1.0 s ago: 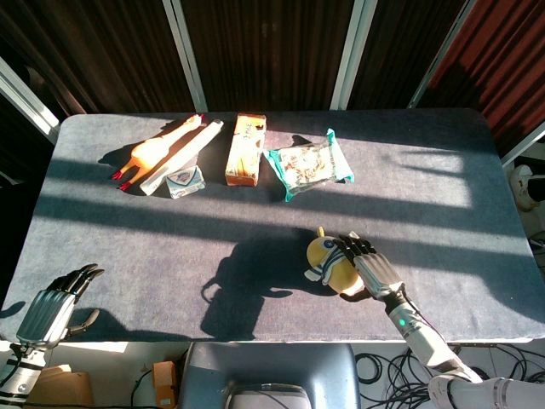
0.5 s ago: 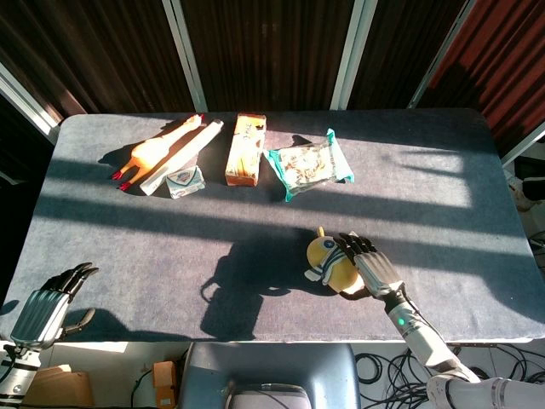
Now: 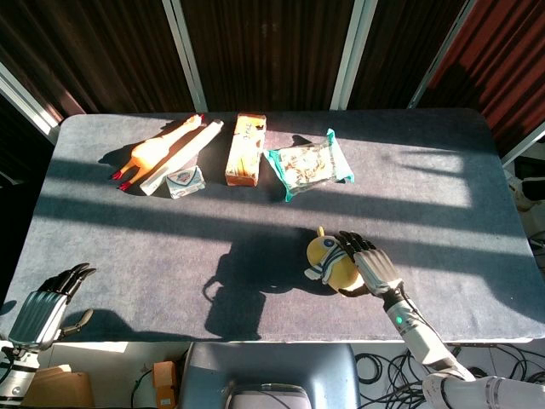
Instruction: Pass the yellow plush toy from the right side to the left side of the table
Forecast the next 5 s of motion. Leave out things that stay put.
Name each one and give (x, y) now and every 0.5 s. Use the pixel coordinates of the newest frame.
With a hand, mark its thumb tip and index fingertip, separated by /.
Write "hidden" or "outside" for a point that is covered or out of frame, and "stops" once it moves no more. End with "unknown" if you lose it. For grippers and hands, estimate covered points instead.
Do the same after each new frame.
yellow plush toy: (336, 264) (329, 254) (264, 251) (251, 257) (244, 238) (240, 241) (240, 241) (240, 241) (241, 242) (241, 243) (233, 239)
left robot hand: (91, 309)/(96, 269) (91, 309)/(96, 269) (92, 309)/(97, 269) (89, 308)/(92, 268) (94, 309)/(100, 269) (97, 309)/(102, 266) (144, 295)/(153, 248) (195, 279)/(210, 231) (231, 269)/(245, 224) (243, 266)/(254, 225) (239, 259)/(250, 219)
right robot hand: (338, 291)/(335, 236) (330, 274)/(324, 233) (267, 270)/(256, 228) (249, 274)/(245, 228) (271, 269)/(261, 212) (360, 260)/(369, 200) (416, 284)/(427, 227) (418, 300)/(429, 239) (422, 302)/(432, 241) (424, 302)/(436, 240) (425, 302)/(438, 240)

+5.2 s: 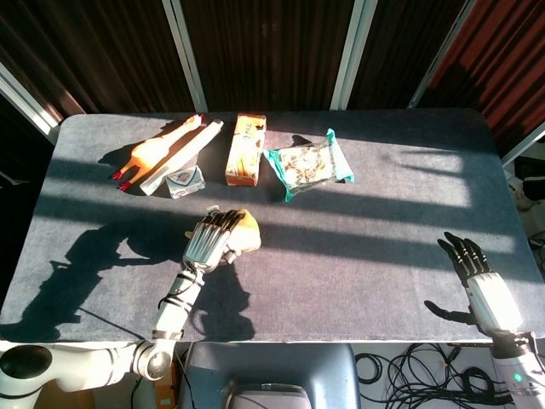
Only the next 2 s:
yellow plush toy: (227, 235) (148, 240) (132, 257) (133, 263) (130, 268)
left robot hand: (232, 256)/(244, 215) (152, 260)/(161, 218) (137, 275)/(139, 232) (129, 285)/(130, 235) (108, 295)/(110, 241)

